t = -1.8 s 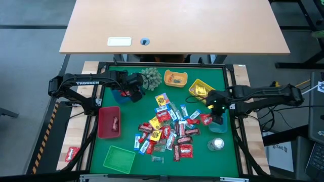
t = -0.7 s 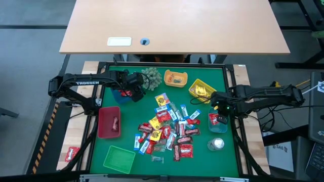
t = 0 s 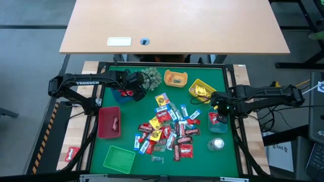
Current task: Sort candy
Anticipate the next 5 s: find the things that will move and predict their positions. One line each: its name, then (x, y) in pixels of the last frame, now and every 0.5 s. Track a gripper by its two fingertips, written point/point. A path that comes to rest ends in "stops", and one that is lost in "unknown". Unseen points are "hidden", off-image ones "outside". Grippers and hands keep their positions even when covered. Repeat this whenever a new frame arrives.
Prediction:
robot's left gripper: (138, 83)/(141, 87) (138, 84)/(141, 87) (138, 84)/(141, 88) (139, 84)/(141, 88) (139, 84)/(141, 88) (147, 85)/(149, 89) (154, 96)/(156, 102) (160, 106)/(161, 112) (159, 106)/(160, 112) stops
robot's right gripper: (219, 116)/(219, 115) (219, 116)/(219, 115) (219, 114)/(219, 114) (219, 116)/(219, 115) (217, 117)/(219, 113) (202, 113)/(203, 109) (196, 112)/(197, 107) stops

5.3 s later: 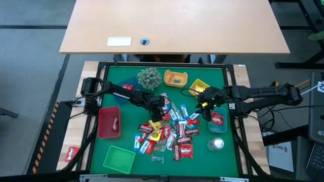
blue and white candy bar: (162, 109) (162, 108) hidden (136, 136) hidden (123, 159) stops
robot's left gripper: (159, 109)/(159, 112) (159, 109)/(160, 111) (151, 128)/(151, 130) (125, 150)/(126, 153) (113, 154)/(115, 157) (126, 145)/(129, 149) (145, 122)/(147, 128) (148, 126)/(147, 132) (148, 128)/(147, 133) (149, 129)/(149, 132) (150, 132)/(150, 134)

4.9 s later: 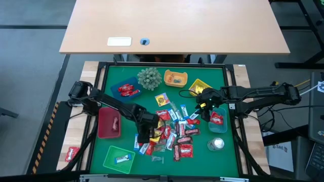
robot's left gripper: (149, 133)/(149, 135) (132, 120)/(133, 122) (113, 112)/(114, 114) (111, 111)/(114, 115) (122, 108)/(126, 113) (140, 110)/(143, 115) stops
robot's right gripper: (195, 113)/(195, 109) (195, 113)/(195, 109) (195, 113)/(195, 109) (195, 113)/(195, 109) (194, 113)/(194, 108) (178, 104)/(178, 99) (174, 107)/(175, 103) (175, 107)/(176, 103) (175, 107)/(176, 103) stops

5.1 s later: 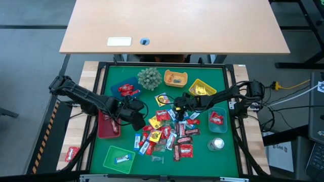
clear wrapped candy: (173, 107) (174, 106) (176, 97) (180, 82) (179, 79) (175, 79) stops
yellow candy packet: (155, 135) (155, 135) (155, 135) (155, 135) (155, 135) (155, 135) (155, 135) (155, 135) (156, 133) (157, 129) (160, 123)
robot's left gripper: (142, 109)/(145, 114) (142, 109)/(145, 114) (143, 109)/(146, 115) (144, 109)/(146, 115) (147, 111)/(149, 117) (155, 124)/(155, 131) (153, 137)/(152, 143) (153, 136)/(152, 142) (153, 136)/(153, 139) (156, 133)/(156, 133) (160, 123)/(160, 123)
robot's right gripper: (174, 108)/(175, 106) (175, 108)/(175, 108) (175, 95)/(175, 95) (180, 79)/(180, 79) (180, 79)/(182, 75) (179, 79)/(182, 75) (180, 80)/(183, 76) (180, 81)/(183, 76) (180, 81)/(183, 76) (177, 87)/(179, 83) (173, 109)/(172, 104)

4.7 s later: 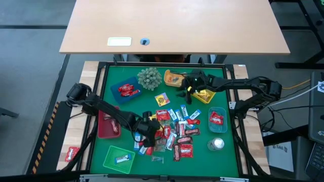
yellow candy packet: (157, 126) (162, 121) (167, 115) (169, 111) hidden hidden (193, 90) (197, 90) stops
robot's left gripper: (157, 130)/(157, 130) (164, 120)/(164, 120) (168, 116)/(168, 116) (171, 112)/(171, 112) (172, 112)/(172, 112) (172, 111)/(172, 113) (171, 110)/(173, 114) (167, 111)/(168, 116) (155, 121)/(155, 125) (147, 124)/(149, 129) (146, 124)/(149, 130)
robot's right gripper: (175, 96)/(176, 91) (172, 114)/(170, 109) (171, 115)/(170, 110) (172, 116)/(170, 111) (172, 113)/(171, 111) (172, 111)/(171, 111) (188, 88)/(188, 88) (200, 87)/(200, 87) (199, 89)/(201, 85) (198, 91)/(201, 86) (198, 92)/(200, 86)

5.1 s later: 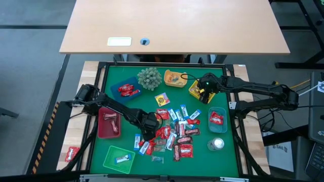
small red wrapped candy: hidden hidden hidden hidden hidden hidden (124, 92) hidden hidden hidden (130, 89)
small red wrapped candy: (193, 122) (193, 122) (193, 122) (193, 122) (193, 122) (193, 122) (193, 122) (193, 122) hidden (187, 120) (176, 113)
robot's left gripper: (146, 124)/(149, 130) (147, 126)/(148, 129) (144, 124)/(145, 126) (129, 102)/(130, 103) (124, 86)/(125, 88) (125, 84)/(128, 88) (130, 85)/(133, 89) (132, 87)/(134, 91) (135, 88)/(138, 93) (147, 96)/(149, 101) (159, 105)/(159, 111)
robot's right gripper: (198, 92)/(200, 86) (198, 92)/(200, 86) (198, 92)/(200, 86) (196, 96)/(198, 91) (194, 104)/(195, 99) (195, 116)/(195, 110) (196, 124)/(195, 118) (197, 125)/(196, 119) (197, 124)/(196, 121) (194, 123)/(194, 121) (178, 109)/(178, 107)

